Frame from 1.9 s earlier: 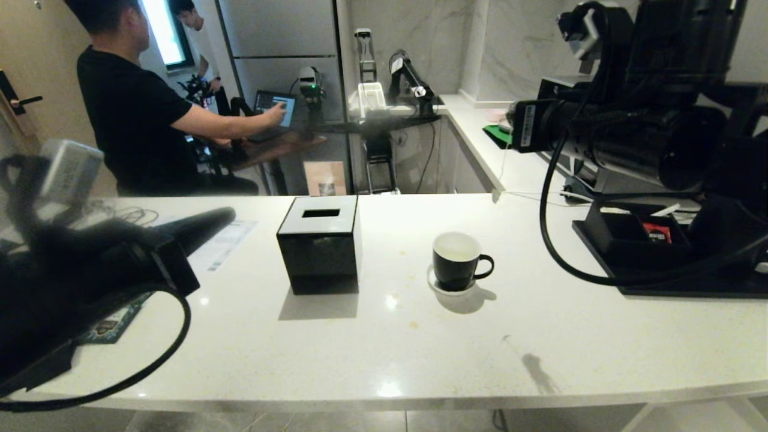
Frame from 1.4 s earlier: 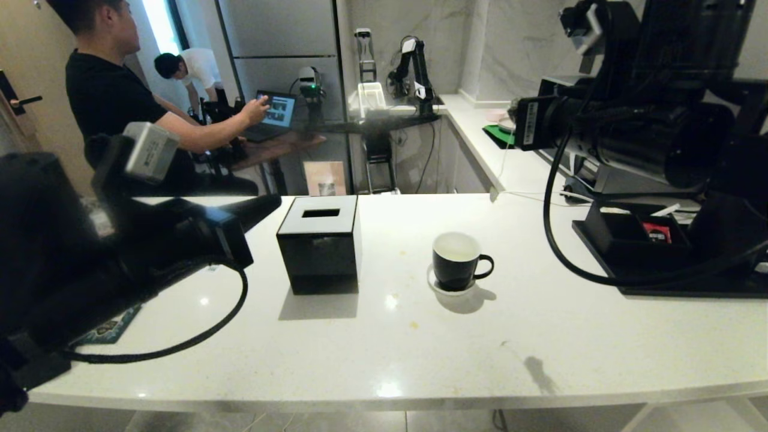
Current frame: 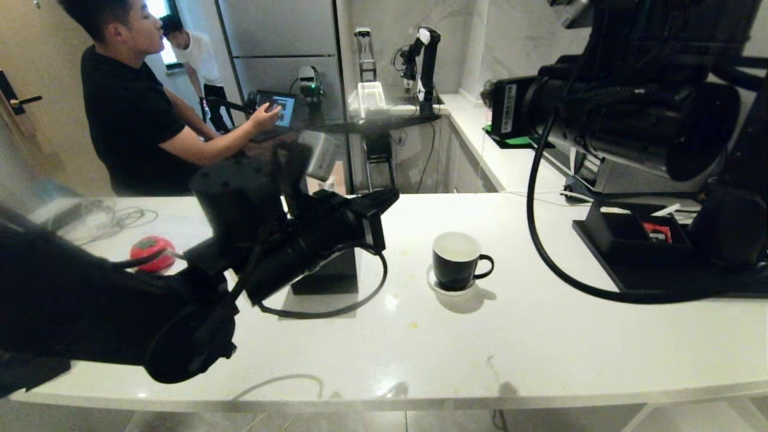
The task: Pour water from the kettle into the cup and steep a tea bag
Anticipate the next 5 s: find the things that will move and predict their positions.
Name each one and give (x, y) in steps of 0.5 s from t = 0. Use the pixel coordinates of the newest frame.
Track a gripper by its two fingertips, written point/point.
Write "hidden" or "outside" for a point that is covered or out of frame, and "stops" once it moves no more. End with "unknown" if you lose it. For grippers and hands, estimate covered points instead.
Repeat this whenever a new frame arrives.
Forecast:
robot's left gripper: (396, 193)/(398, 193) (409, 196)/(435, 202) (415, 195)/(463, 209) (420, 193)/(475, 211) (436, 188)/(495, 208) (439, 187)/(500, 208) (440, 184)/(502, 205) (440, 185)/(501, 206) (440, 186)/(501, 208) (454, 191)/(482, 200) (465, 195)/(467, 195)

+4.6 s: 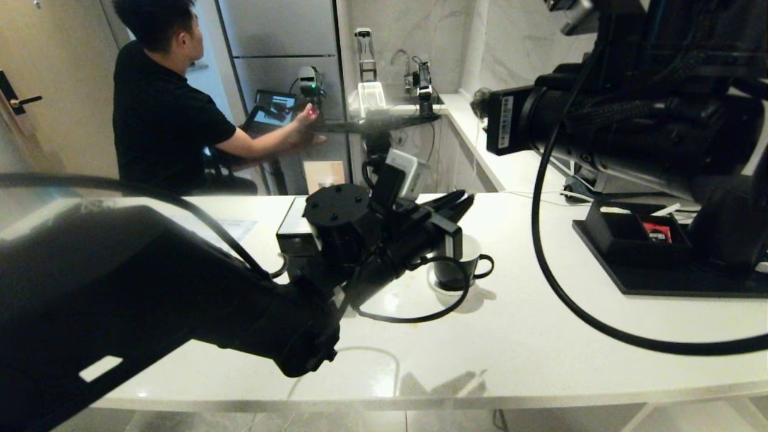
robot's left gripper: (462, 194)/(473, 197) (465, 194)/(467, 195) (464, 193)/(465, 194) (460, 192)/(462, 192) (459, 192)/(460, 192) (459, 192)/(460, 192) (458, 191)/(460, 192) (446, 187)/(475, 195) (436, 183)/(486, 198) (433, 185)/(489, 202) (432, 184)/(491, 202)

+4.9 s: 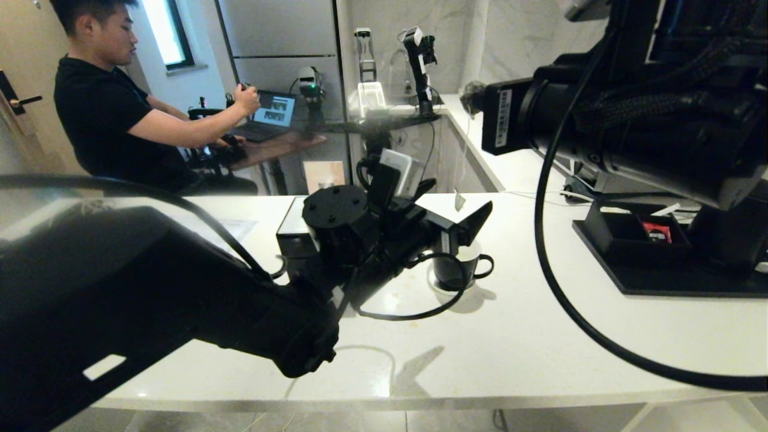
tea bag: (473, 96) (473, 96) (473, 97) (473, 99) (476, 103) (483, 113) (490, 122) (492, 143) (495, 171) (494, 187) (485, 189)
robot's left gripper: (432, 184)/(491, 202) (434, 185)/(488, 202) (455, 191)/(460, 193) stops
robot's right gripper: (481, 97)/(483, 96) (480, 97)/(482, 96) (480, 98)/(482, 97) (480, 98)/(482, 97) (480, 112)/(481, 111) (483, 121)/(485, 120) (501, 119)/(503, 119) (494, 142)/(496, 142) (501, 176)/(503, 176) (496, 187)/(519, 181) (484, 187)/(534, 174)

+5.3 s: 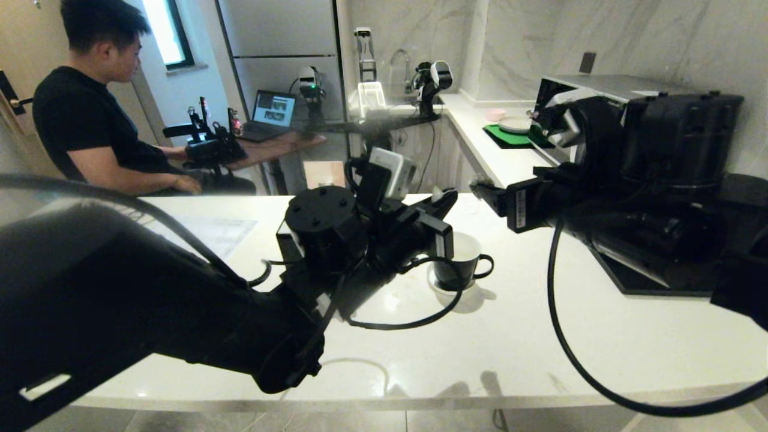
tea bag: (481, 188) (461, 267) (426, 279) (410, 285) (452, 273) (434, 290) (425, 290) (442, 288) (425, 297) (423, 285) (428, 276)
robot's right gripper: (481, 185)/(539, 170) (481, 188)/(546, 171) (486, 186)/(554, 169) (504, 182)/(577, 165) (552, 178)/(633, 166) (611, 173)/(663, 170) (683, 171)/(685, 171) (748, 218)/(750, 219) outside outside outside

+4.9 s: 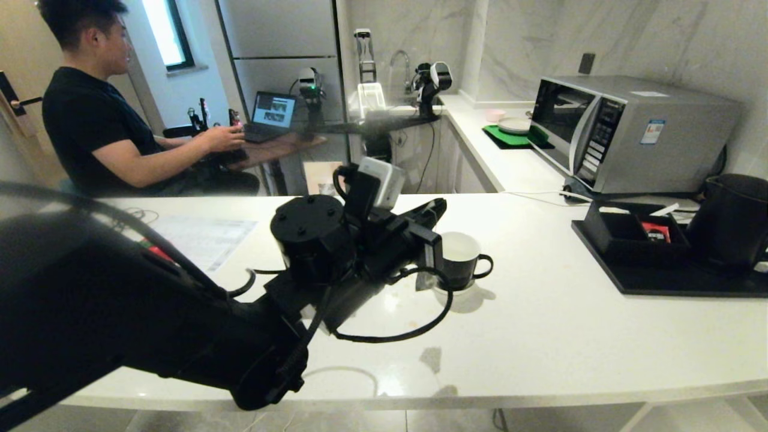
tea bag: (426, 280) (433, 266) (431, 303) (414, 300) (407, 288) (410, 281) (422, 252) (432, 231) (435, 247) (441, 254) (453, 259)
robot's left gripper: (443, 203)/(444, 204) (443, 205)/(445, 205) (441, 203)/(443, 203) (429, 195)/(431, 196) (420, 188)/(421, 189) (421, 175)/(422, 175) (428, 160)/(429, 160) (445, 152)/(446, 152) (451, 158)/(452, 158) (455, 170)/(456, 170) (468, 181)/(469, 182)

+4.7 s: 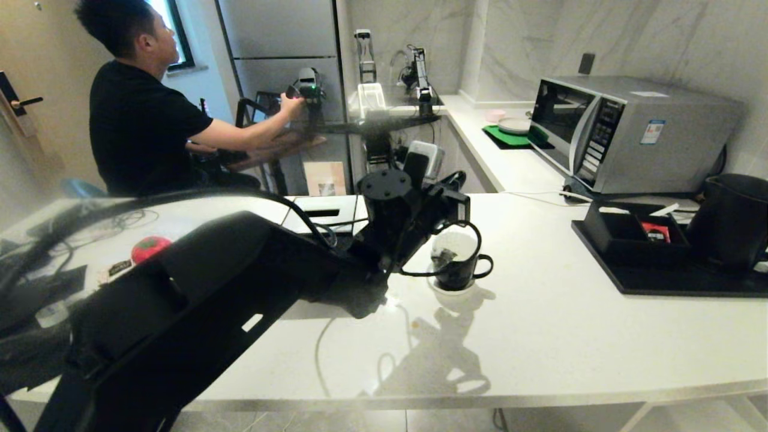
tea bag: (444, 258) (460, 260) (469, 254) (470, 244) (462, 245) (460, 253) (458, 261) (458, 263) (458, 250) (456, 245) (452, 251)
robot's left gripper: (462, 175)/(463, 175) (468, 184)/(470, 184) (472, 167)/(474, 167) (474, 164)/(476, 164) (473, 174)/(474, 174) (464, 182)/(465, 182) (463, 195)/(464, 195) (463, 197)/(464, 197) (460, 175)/(462, 176) (460, 163)/(462, 164) (461, 175)/(462, 175)

